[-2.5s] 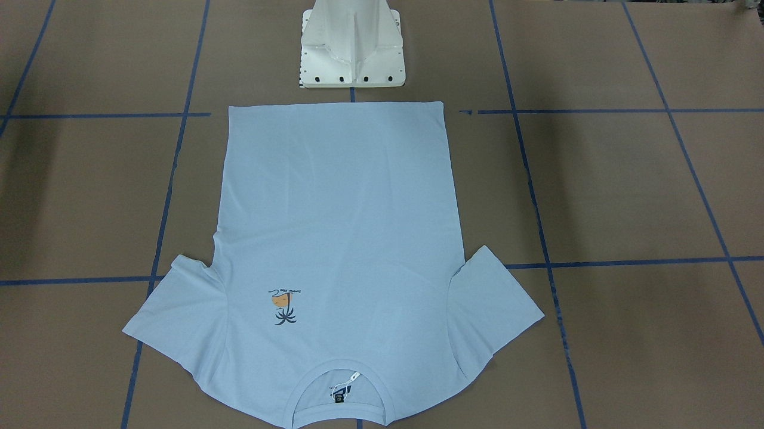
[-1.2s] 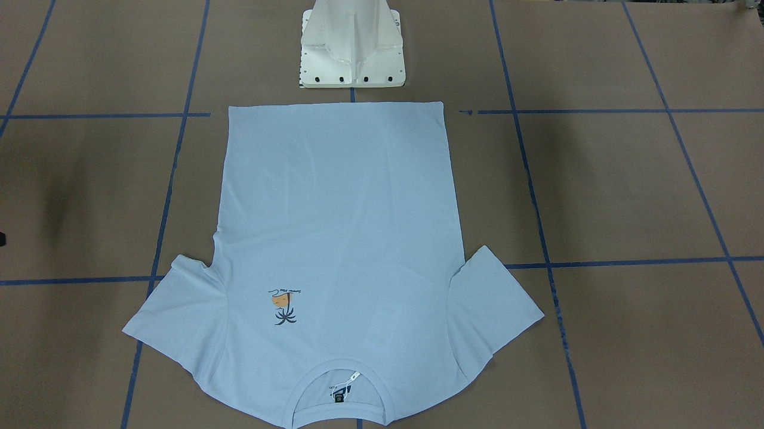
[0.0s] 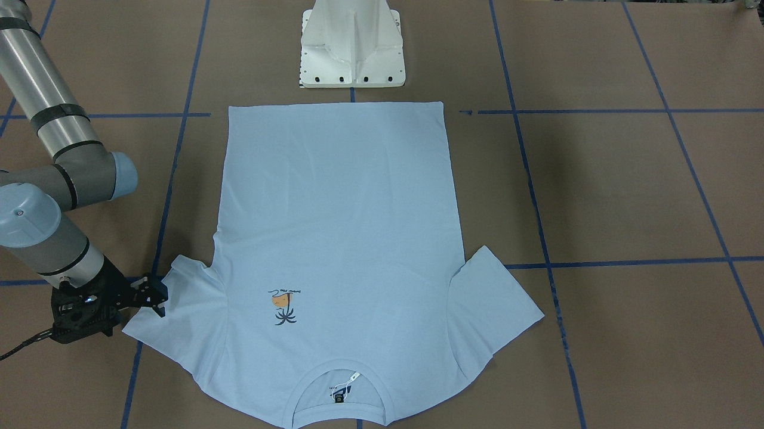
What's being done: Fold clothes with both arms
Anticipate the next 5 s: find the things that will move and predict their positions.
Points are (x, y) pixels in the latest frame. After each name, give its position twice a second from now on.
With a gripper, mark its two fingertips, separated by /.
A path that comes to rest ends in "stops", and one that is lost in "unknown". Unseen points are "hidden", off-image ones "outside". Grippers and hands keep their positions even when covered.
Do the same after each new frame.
robot's left gripper: outside outside outside outside outside outside outside (729, 278)/(677, 263) (614, 287)/(568, 280) (578, 299)/(534, 297) (564, 319)/(524, 318)
robot's right gripper: (162, 313)/(114, 331) (155, 318)/(111, 332) (145, 322)/(126, 329) (146, 325)/(145, 325) (214, 305)/(213, 305) (298, 322)/(296, 323) (315, 325)/(279, 338) (281, 316)/(237, 331) (240, 326)/(191, 339) (200, 323)/(148, 336) (182, 295)/(126, 310)

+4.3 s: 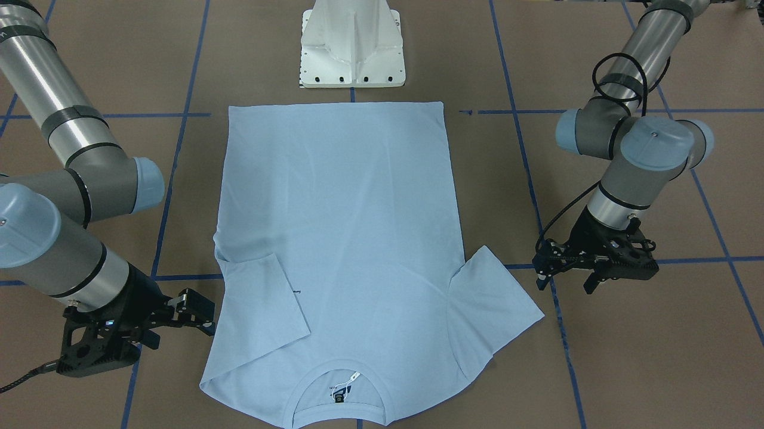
robot's left gripper: (584, 293)/(540, 289) (568, 314)/(526, 314) (556, 319)/(519, 318) (546, 318)/(519, 318) (528, 317)/(527, 317) (518, 316)/(517, 316) (457, 318)/(456, 318) (391, 314)/(386, 314) (413, 315)/(373, 319) (452, 311)/(409, 317) (453, 301)/(414, 305)
robot's right gripper: (212, 329)/(161, 342) (185, 299)/(130, 314) (182, 293)/(127, 308) (183, 293)/(128, 308) (187, 292)/(133, 307) (189, 291)/(135, 306) (188, 290)/(134, 305) (187, 290)/(133, 304) (185, 293)/(131, 307) (191, 291)/(137, 306) (191, 291)/(138, 305)

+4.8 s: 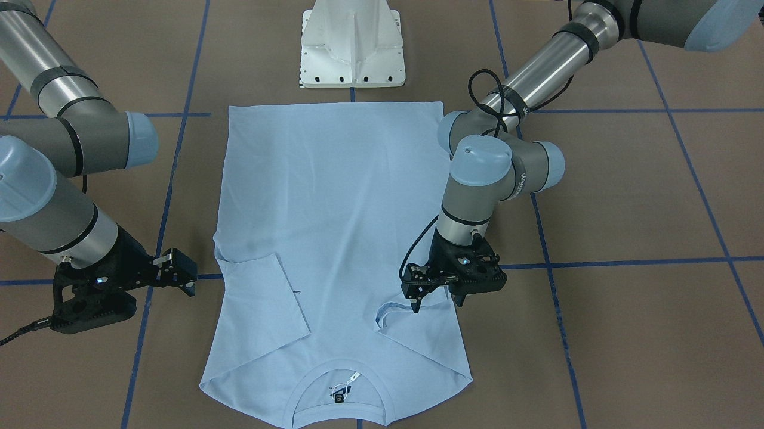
robot's left gripper: (455, 305)/(415, 310) (451, 297)/(411, 302) (442, 289)/(403, 293) (434, 284)/(396, 287) (413, 263)/(374, 263) (419, 237)/(380, 236) (456, 198)/(413, 194) (482, 172)/(439, 166) stops
robot's right gripper: (192, 291)/(138, 305) (191, 291)/(137, 305) (190, 292)/(136, 306) (187, 294)/(133, 307) (185, 296)/(130, 309) (185, 293)/(131, 306) (192, 230)/(143, 241) (229, 147)/(187, 153) (263, 111)/(226, 116) (250, 107)/(214, 111) (252, 110)/(218, 113)

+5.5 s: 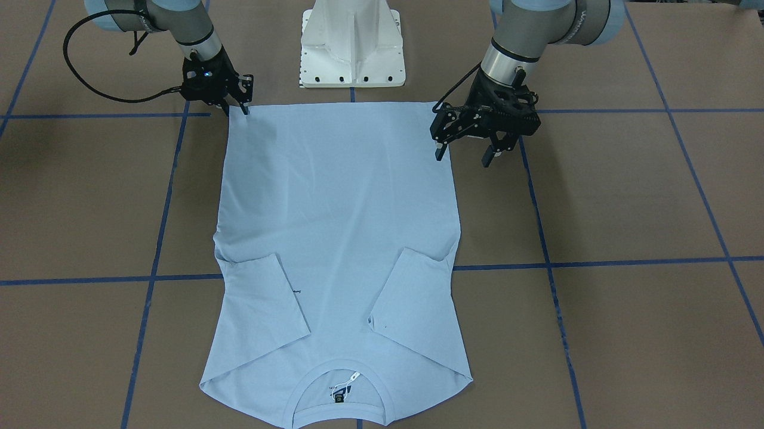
light blue T-shirt: (338, 266) (338, 266) (338, 266) (338, 266) (338, 266) (338, 266) (338, 266) (338, 266) (339, 259) (342, 226) (346, 193)
robot's left gripper: (482, 166)/(439, 160) (483, 167)/(440, 161) (476, 151)/(438, 150) (460, 103)/(428, 110) (456, 98)/(427, 106) (455, 103)/(428, 110) (450, 106)/(430, 111) (442, 108)/(430, 111) (429, 108)/(428, 108) (436, 86)/(435, 86) (438, 41)/(438, 41)
robot's right gripper: (249, 112)/(227, 114) (240, 113)/(239, 113) (244, 113)/(243, 113) (251, 107)/(250, 107) (253, 107)/(252, 107) (253, 107)/(251, 107) (253, 107)/(252, 108) (253, 108)/(252, 108) (253, 107)/(252, 107) (257, 89)/(256, 89) (245, 34)/(244, 35)

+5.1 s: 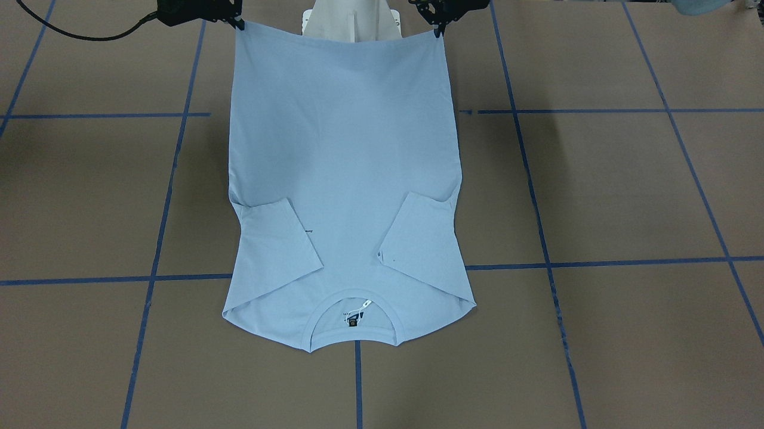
light blue T-shirt: (346, 189) (344, 184) (341, 178) (343, 205) (343, 217) (343, 224) (343, 228) stops
robot's left gripper: (438, 36)/(437, 37) (436, 19)/(435, 19) (443, 51)/(442, 51) (457, 92)/(456, 92) (461, 143)/(460, 143) (478, 199)/(477, 199) (474, 224)/(473, 224) (479, 247)/(478, 247) (479, 259)/(478, 260) (474, 260)/(472, 260) (481, 255)/(453, 262)
robot's right gripper: (242, 28)/(241, 28) (228, 6)/(226, 6) (238, 54)/(237, 55) (222, 133)/(221, 133) (232, 191)/(231, 192) (221, 224)/(219, 224) (223, 264)/(221, 264) (221, 277)/(220, 276) (220, 282)/(219, 282) (224, 285)/(222, 285) (231, 287)/(208, 286)

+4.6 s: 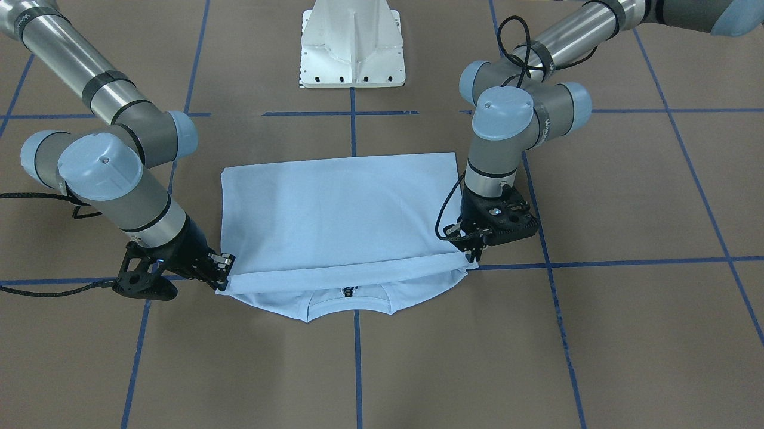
light blue T-shirt: (343, 232) (343, 232) (343, 232) (343, 232) (337, 226) (326, 214) (315, 202) (305, 187) (294, 172) (288, 162) (288, 162)
robot's left gripper: (474, 260)/(470, 261) (483, 253)/(449, 261) (480, 245)/(439, 255) (472, 238)/(430, 247) (470, 236)/(429, 245) (469, 236)/(427, 245) (468, 236)/(426, 244) (463, 229)/(421, 236) (440, 191)/(402, 198) (418, 137)/(389, 150) (419, 133)/(395, 147)
robot's right gripper: (224, 286)/(222, 286) (233, 284)/(202, 284) (238, 225)/(199, 230) (238, 180)/(202, 186) (246, 175)/(215, 180) (236, 173)/(233, 173) (222, 127)/(221, 127) (229, 63)/(225, 64) (235, 71)/(211, 82) (217, 112)/(182, 127) (214, 129)/(178, 143)

